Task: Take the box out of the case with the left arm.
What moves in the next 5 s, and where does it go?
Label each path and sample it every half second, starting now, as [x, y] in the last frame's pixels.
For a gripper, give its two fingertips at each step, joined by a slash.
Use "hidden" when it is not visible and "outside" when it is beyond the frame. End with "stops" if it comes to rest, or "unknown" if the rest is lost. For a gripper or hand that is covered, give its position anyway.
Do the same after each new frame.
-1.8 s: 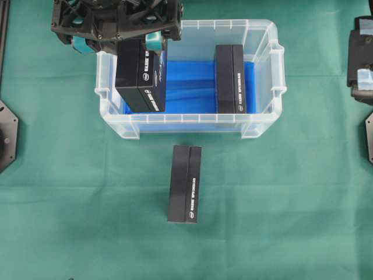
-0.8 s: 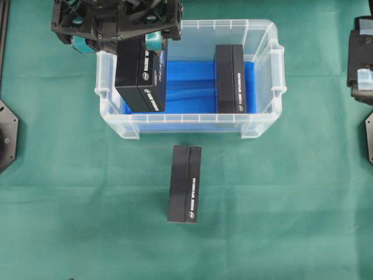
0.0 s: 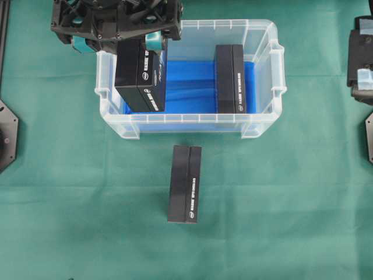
black camera box: [141, 58] [142, 68] [136, 119] [128, 166] [125, 177] [125, 180] [126, 184] [127, 187] [128, 190] [128, 192] [128, 193]
robot's left gripper: [124, 42]/[156, 41] [125, 52]/[157, 51] [118, 105]/[150, 104] [110, 159]/[143, 158] [106, 171]/[140, 170] [108, 177]/[140, 177] [111, 179]/[139, 180] [117, 186]/[143, 187] [111, 186]/[146, 188] [111, 190]/[154, 192] [98, 172]/[146, 169]

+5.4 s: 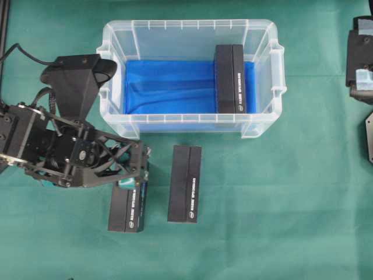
robot's left gripper: [93, 167]/[142, 167] [33, 155]/[79, 156] outside/[45, 143] [6, 86]/[51, 86] [6, 54]/[51, 53] [7, 55]/[52, 53] [26, 53]/[72, 53] [110, 46]/[158, 50] [178, 48]/[227, 53] [206, 52]/[254, 58] [217, 57]/[264, 64]

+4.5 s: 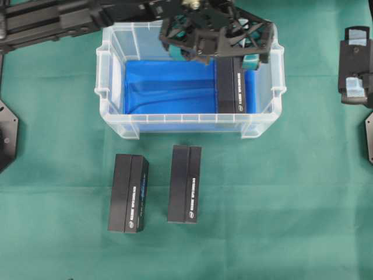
robot's left gripper: [205, 52]/[253, 58] [217, 57]/[264, 64] [218, 57]/[264, 63] [217, 57]/[264, 62] [217, 58]/[264, 63] [215, 59]/[262, 64] [212, 67]/[256, 72] [212, 73]/[253, 76] [208, 79]/[248, 82] [207, 80]/[247, 83] [227, 80]/[252, 79]

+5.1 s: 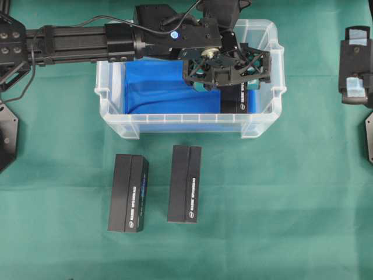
black camera box: [234, 80] [237, 75] [241, 69] [243, 63] [241, 60] [240, 60] [240, 60] [244, 86] [244, 151] [238, 186] [229, 184]
robot's left gripper: [227, 80]/[252, 80] [226, 81]/[252, 80] [231, 67]/[259, 65] [233, 51]/[265, 48] [230, 48]/[262, 46] [230, 49]/[262, 46] [230, 49]/[262, 46] [233, 67]/[265, 65] [234, 138]/[269, 137] [229, 176]/[264, 177] [217, 181]/[249, 180]
robot's right gripper: [366, 99]/[367, 96] [366, 99]/[367, 96] [366, 99]/[367, 96] [366, 99]/[367, 96] [366, 98]/[366, 96] [366, 99]/[366, 96] [366, 98]/[366, 96] [366, 98]/[366, 96] [358, 98]/[359, 96] stops

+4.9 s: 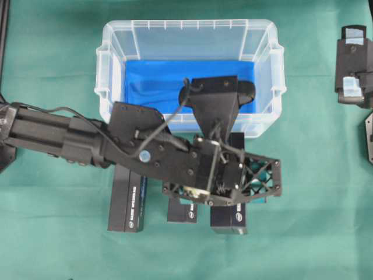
black camera box: [229, 183] [227, 185] [225, 188] [224, 189] [229, 189] stops
robot's left gripper: [218, 179]/[250, 178] [216, 184]/[244, 183] [215, 187]/[240, 188] [218, 189]/[243, 190] [219, 186]/[245, 188] [214, 182]/[253, 184] [208, 171]/[253, 175] [207, 157]/[254, 165] [136, 154]/[182, 167] [44, 152]/[85, 166] [22, 144]/[61, 156]

